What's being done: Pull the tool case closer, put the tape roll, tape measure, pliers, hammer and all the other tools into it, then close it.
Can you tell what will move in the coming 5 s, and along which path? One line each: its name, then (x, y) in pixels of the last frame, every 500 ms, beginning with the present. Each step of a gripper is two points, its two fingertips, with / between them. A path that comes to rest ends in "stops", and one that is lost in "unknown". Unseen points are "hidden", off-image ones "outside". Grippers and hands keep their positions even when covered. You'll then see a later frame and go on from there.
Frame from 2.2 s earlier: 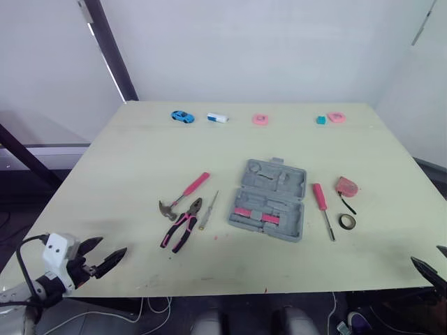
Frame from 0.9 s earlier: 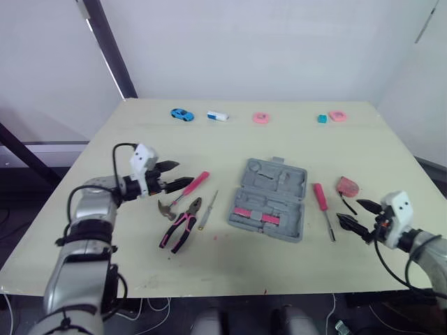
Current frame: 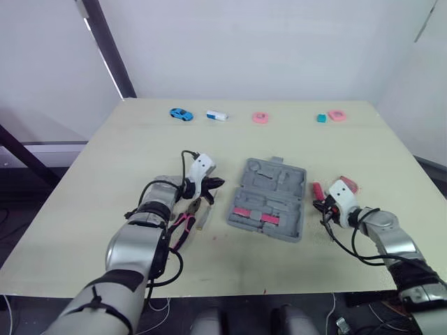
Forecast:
grey tool case: (269, 200) (267, 201) (265, 201) (263, 201) (263, 201) (261, 204) (261, 211) (260, 224) (262, 237) (262, 249) (259, 257)
left gripper: (225, 181)/(223, 183) (228, 182)/(227, 184) (231, 184)/(230, 186) (234, 186)/(233, 188) (232, 189)/(231, 191) (231, 193)/(230, 196) (230, 201)/(228, 204) (230, 213)/(228, 215) (229, 227)/(227, 229) (227, 240)/(225, 242) (225, 245)/(223, 247)
right gripper: (312, 203)/(314, 201) (305, 203)/(307, 201) (299, 203)/(300, 201) (292, 202)/(293, 201) (292, 202)/(293, 201) (291, 203)/(293, 202) (292, 209)/(293, 208) (291, 220)/(292, 218) (293, 230)/(294, 228) (297, 241)/(299, 239) (296, 249)/(298, 247)

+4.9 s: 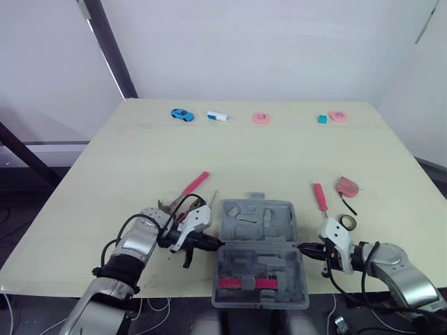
grey tool case: (259, 255) (261, 265) stops
left gripper: (225, 243)/(223, 245) (224, 254)/(223, 256) (224, 256)/(223, 258) (226, 254)/(225, 256) (228, 253)/(226, 255) (221, 246)/(220, 248) (187, 239)/(187, 241) (119, 236)/(132, 243) (130, 225)/(146, 241) (190, 207)/(196, 236) (230, 203)/(228, 241)
right gripper: (296, 247)/(298, 245) (297, 255)/(298, 253) (297, 258)/(299, 256) (298, 258)/(299, 256) (300, 258)/(302, 256) (313, 254)/(315, 252) (350, 252)/(352, 249) (402, 260)/(420, 248) (399, 262)/(419, 246) (369, 245)/(381, 221) (359, 248)/(363, 229)

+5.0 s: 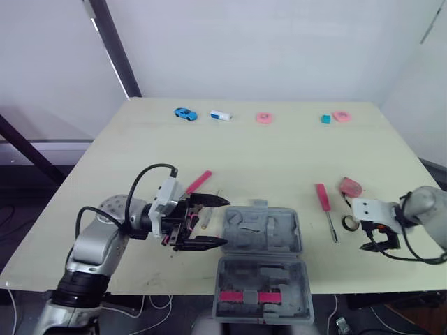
black tape roll: (351, 224) (351, 224) (353, 219) (296, 219) (239, 219) (228, 219) stops
pink tape measure: (351, 189) (347, 187) (347, 187) (347, 187) (347, 187) (347, 187) (347, 187) (347, 187) (347, 187) (343, 185) (342, 185)
pink-handled screwdriver: (327, 209) (323, 207) (323, 207) (323, 207) (323, 207) (323, 207) (323, 207) (323, 207) (323, 207) (319, 205) (318, 205)
left gripper: (230, 203)/(228, 241) (238, 202)/(237, 244) (240, 202)/(239, 244) (207, 207)/(215, 242) (173, 212)/(191, 239) (168, 211)/(188, 237) (170, 209)/(189, 235) (172, 207)/(190, 233) (176, 206)/(193, 233) (175, 203)/(191, 229) (176, 202)/(191, 228)
right gripper: (359, 248)/(363, 229) (352, 242)/(351, 223) (353, 226)/(352, 215) (295, 226)/(296, 215) (237, 225)/(241, 215) (226, 226)/(230, 215) (226, 226)/(231, 215) (227, 226)/(231, 216) (227, 226)/(230, 215) (223, 218)/(225, 206) (223, 222)/(226, 210)

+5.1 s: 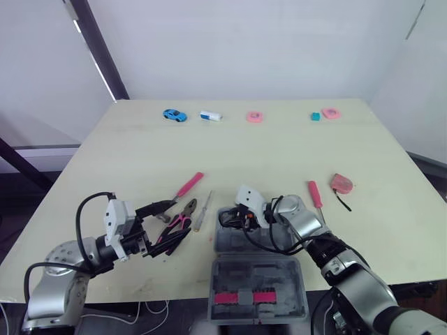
pink tape measure: (342, 185) hidden (346, 186) (346, 186) (346, 186) (346, 186) (346, 186) (343, 186) (344, 188) (342, 188) (341, 199)
left gripper: (177, 202)/(191, 228) (157, 202)/(175, 223) (118, 226)/(142, 239) (116, 227)/(140, 239) (142, 202)/(162, 218) (181, 187)/(194, 212) (220, 173)/(226, 206) (218, 174)/(225, 207) (219, 174)/(226, 207) (221, 174)/(228, 207) (226, 181)/(229, 216)
right gripper: (223, 224)/(226, 211) (265, 197)/(271, 188) (358, 224)/(375, 218) (392, 240)/(417, 235) (378, 219)/(405, 215) (355, 211)/(373, 205) (332, 202)/(342, 194) (333, 203)/(339, 198) (339, 205)/(343, 202) (338, 203)/(342, 201) (336, 213)/(339, 210)

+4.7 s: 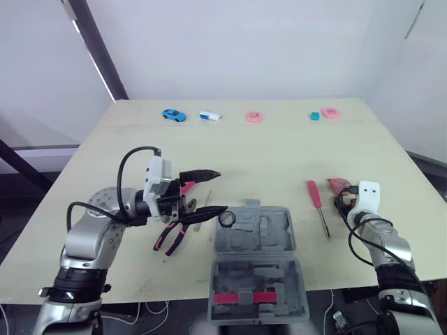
pink tape measure: (340, 188) (341, 206) (342, 225) (343, 242) (343, 251) stops
left gripper: (221, 174)/(228, 207) (229, 186)/(229, 222) (236, 197)/(230, 238) (242, 207)/(231, 251) (242, 207)/(232, 252) (242, 207)/(232, 251) (243, 209)/(233, 255) (243, 212)/(234, 259) stops
right gripper: (335, 201)/(339, 199) (336, 220)/(340, 218) (338, 239)/(341, 237) (338, 257)/(342, 255) (335, 268)/(343, 264) (331, 271)/(357, 260) (338, 268)/(353, 249) (344, 264)/(349, 237) (346, 264)/(346, 234) (343, 267)/(343, 236) (342, 265)/(343, 240)

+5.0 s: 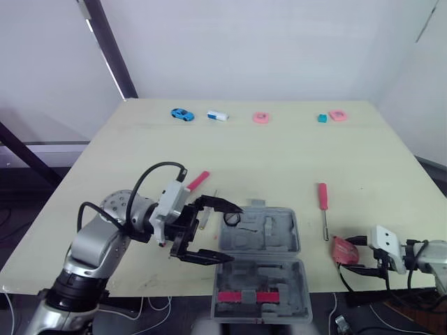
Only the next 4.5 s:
pink tape measure: (345, 252) (331, 233) (317, 215) (306, 218) (296, 220) (285, 223) stops
left gripper: (244, 211)/(235, 259) (237, 210)/(233, 255) (231, 208)/(230, 251) (222, 207)/(224, 248) (213, 207)/(218, 245) (205, 206)/(212, 243) (207, 206)/(213, 244) (208, 207)/(214, 244) (210, 204)/(215, 241) (211, 201)/(216, 237)
right gripper: (342, 265)/(343, 240) (329, 246)/(331, 224) (316, 228)/(318, 208) (304, 230)/(307, 211) (293, 232)/(295, 213) (281, 234)/(284, 216) (282, 234)/(284, 214) (282, 234)/(284, 213) (281, 228)/(285, 210) (280, 220)/(285, 207)

